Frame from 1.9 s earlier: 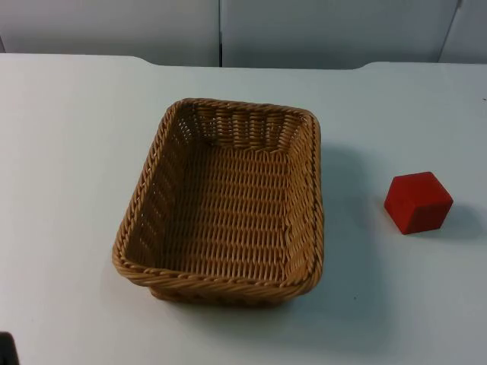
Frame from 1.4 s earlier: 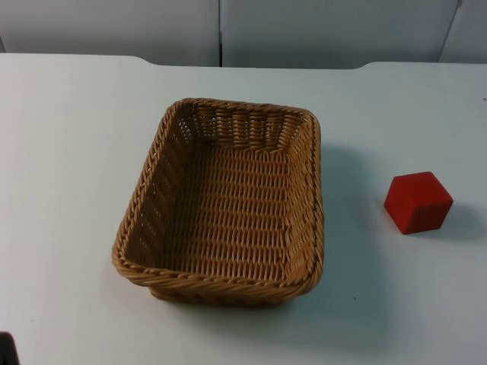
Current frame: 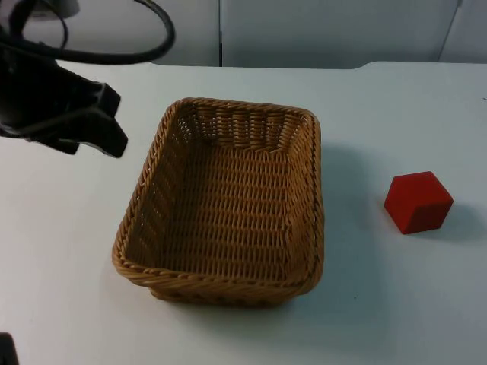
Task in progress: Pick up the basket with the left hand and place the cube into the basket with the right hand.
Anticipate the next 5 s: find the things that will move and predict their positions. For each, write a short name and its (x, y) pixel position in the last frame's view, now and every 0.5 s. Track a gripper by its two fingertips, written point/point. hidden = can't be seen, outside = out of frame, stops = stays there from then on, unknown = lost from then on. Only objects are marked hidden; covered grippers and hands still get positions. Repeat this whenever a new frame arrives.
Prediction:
brown wicker basket: (224, 203) (224, 203) (224, 203) (217, 164) (209, 124) (224, 82) (193, 70) (172, 63) (167, 62) stops
robot's left gripper: (82, 151)/(121, 153) (123, 168)/(157, 173) (126, 186)/(160, 190) (157, 188)/(165, 188) (150, 101)/(158, 98) (154, 70)/(160, 64) (127, 62)/(133, 56) (102, 57)/(108, 51) stops

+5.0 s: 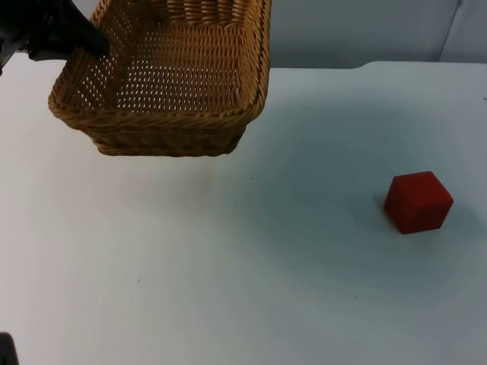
brown wicker basket: (167, 62) (167, 62) (167, 62) (167, 59) (176, 52) (175, 47) stops
robot's left gripper: (101, 57)/(108, 50) (101, 57)/(108, 50) (101, 56)/(107, 50) (101, 55)/(107, 49) (114, 48)/(120, 41) (108, 45)/(115, 38) stops
robot's right gripper: outside outside outside outside outside outside (479, 162)/outside (481, 185)/outside outside outside (448, 196)/outside

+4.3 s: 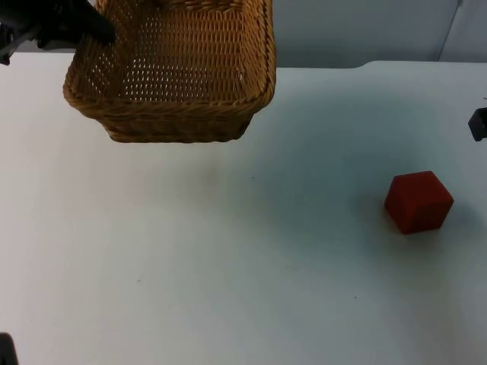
red cube: (418, 202) (418, 202) (418, 202) (417, 202) (416, 202) hidden hidden hidden hidden (198, 0) (200, 14)
robot's right gripper: outside outside (429, 167)/(484, 157) (393, 181)/(446, 180) (386, 206)/(437, 203) (397, 204)/(434, 199) outside outside outside outside outside

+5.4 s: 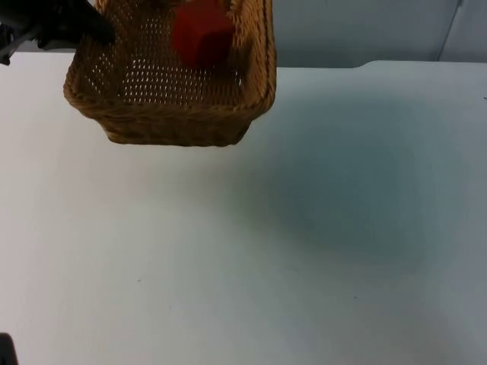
brown wicker basket: (174, 50) (174, 55) (174, 55) (174, 55) (174, 55) (175, 57) (189, 79) (220, 137) (228, 173) stops
red cube: (202, 33) (175, 45) (175, 45) (175, 45) (175, 45) (177, 47) (192, 67) (223, 124) (234, 161) stops
robot's left gripper: (108, 44)/(114, 38) (107, 45)/(113, 38) (107, 45)/(113, 38) (107, 45)/(113, 38) (107, 45)/(113, 38) (107, 45)/(113, 38) (129, 83)/(135, 77) (166, 124)/(173, 119) (154, 128)/(185, 104) outside outside

